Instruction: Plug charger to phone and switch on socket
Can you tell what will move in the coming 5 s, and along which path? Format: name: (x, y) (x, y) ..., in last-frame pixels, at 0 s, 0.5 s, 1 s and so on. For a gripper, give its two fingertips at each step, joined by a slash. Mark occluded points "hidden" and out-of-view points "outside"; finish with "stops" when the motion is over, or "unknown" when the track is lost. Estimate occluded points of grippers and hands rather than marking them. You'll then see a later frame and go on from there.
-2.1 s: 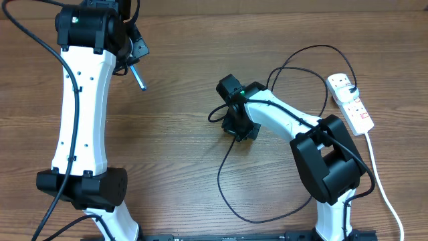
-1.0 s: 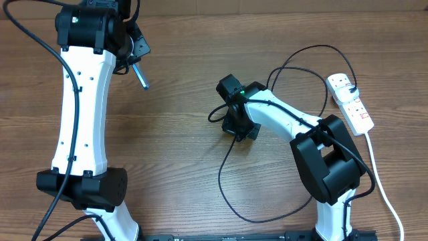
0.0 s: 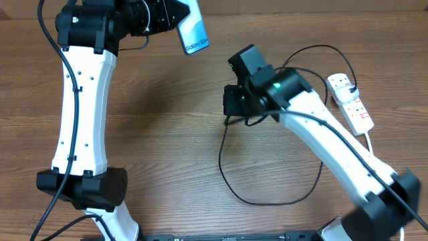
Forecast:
blue-screen Galaxy phone: (188, 17) (209, 22) (216, 28) (224, 35) stops
black charger cable plug: (229, 107) (232, 93) (229, 91) (226, 90) (226, 89) (227, 88) (227, 88) stops
robot's left gripper: (188, 11)/(188, 11) (207, 14)/(207, 14) (220, 28)/(220, 28) (224, 32)/(224, 32) stops
robot's right gripper: (231, 106)/(231, 106) (234, 102)/(234, 102) (227, 102)/(227, 102) (228, 99)/(228, 99) (228, 98)/(228, 98) (228, 97)/(228, 97) (229, 96)/(229, 96) stops

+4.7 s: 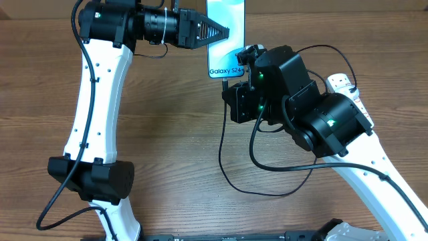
blue-screen Galaxy phone: (225, 36) (226, 37) (225, 35) (224, 38) (223, 41) (221, 44) (220, 68) (218, 88) (216, 98) (217, 107) (212, 108)
black charger cable plug: (225, 86) (227, 84) (227, 83) (225, 86) (223, 89) (221, 92) (217, 111) (216, 124) (215, 131) (216, 138) (213, 138)
robot's left gripper: (226, 33)/(226, 33) (226, 33)/(226, 33) (226, 33)/(226, 33) (222, 33)/(222, 33) (225, 37)/(225, 37) (221, 42)/(221, 42) (220, 72)/(220, 72) (217, 86)/(217, 86) (216, 96)/(216, 96) (218, 107)/(218, 107) (210, 106)/(211, 106)
robot's right gripper: (228, 94)/(228, 94) (230, 92)/(230, 92) (230, 90)/(230, 90) (227, 89)/(227, 89) (227, 76)/(228, 76) (224, 77)/(261, 75) (285, 69)/(321, 84) (286, 77)/(322, 92) stops

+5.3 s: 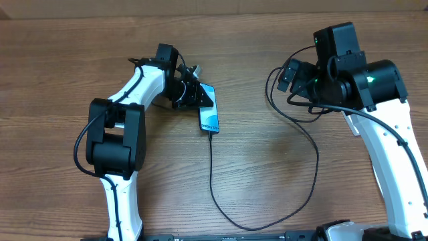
robot's left gripper: (206, 107)/(211, 105) (198, 110)/(210, 107) (191, 109)/(214, 103) (161, 85)/(188, 77) (119, 52)/(160, 49) (83, 102)/(131, 94) (91, 141)/(133, 129) (100, 140)/(139, 127) (114, 132)/(150, 119) (100, 165)/(140, 156) (91, 176)/(130, 163)
robot's right gripper: (284, 80)/(319, 94) (284, 80)/(319, 94) (284, 81)/(320, 95) (286, 81)/(322, 95) (312, 77)/(347, 94) (346, 62)/(379, 84) (375, 64)/(406, 90) (392, 77)/(421, 103) (389, 83)/(418, 106) (391, 78)/(421, 100) (390, 75)/(421, 96)

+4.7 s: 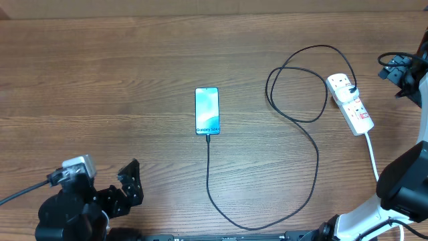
robot's left gripper: (94, 175)/(134, 164) (91, 177)/(130, 164) (92, 185)/(132, 172) (93, 189)/(132, 176) stops
robot's right gripper: (391, 76)/(421, 99) (384, 78)/(415, 96) (380, 76)/(412, 92) (373, 88)/(404, 102) (363, 98)/(393, 110) (362, 97)/(390, 110) (361, 99)/(389, 112) stops

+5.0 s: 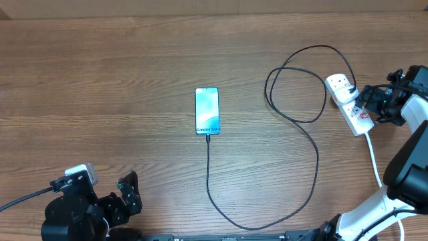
robot's right gripper: (358, 100)/(386, 112) (357, 101)/(385, 113) (371, 90)/(401, 105) (383, 87)/(416, 106) (365, 92)/(404, 106) (334, 126)/(369, 138) (333, 125)/(367, 137) (328, 120)/(361, 129) (308, 131)/(344, 126) (294, 141)/(329, 128) (294, 144)/(330, 130)

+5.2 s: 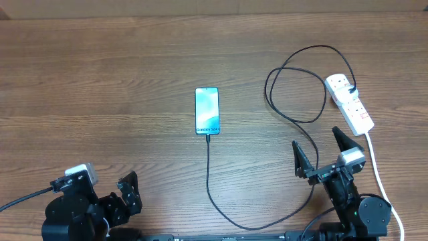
robot's left gripper: (92, 190)/(132, 176) (92, 190)/(132, 176) (92, 190)/(132, 176) (92, 190)/(132, 176) (92, 190)/(132, 176) (92, 190)/(132, 176) (92, 190)/(132, 176) (92, 190)/(132, 176) (92, 190)/(132, 176) (93, 188)/(132, 175) (106, 141)/(149, 145)
robot's right gripper: (296, 141)/(333, 128) (299, 136)/(337, 125) (302, 134)/(341, 125) (301, 137)/(336, 132) (305, 136)/(340, 133) stops

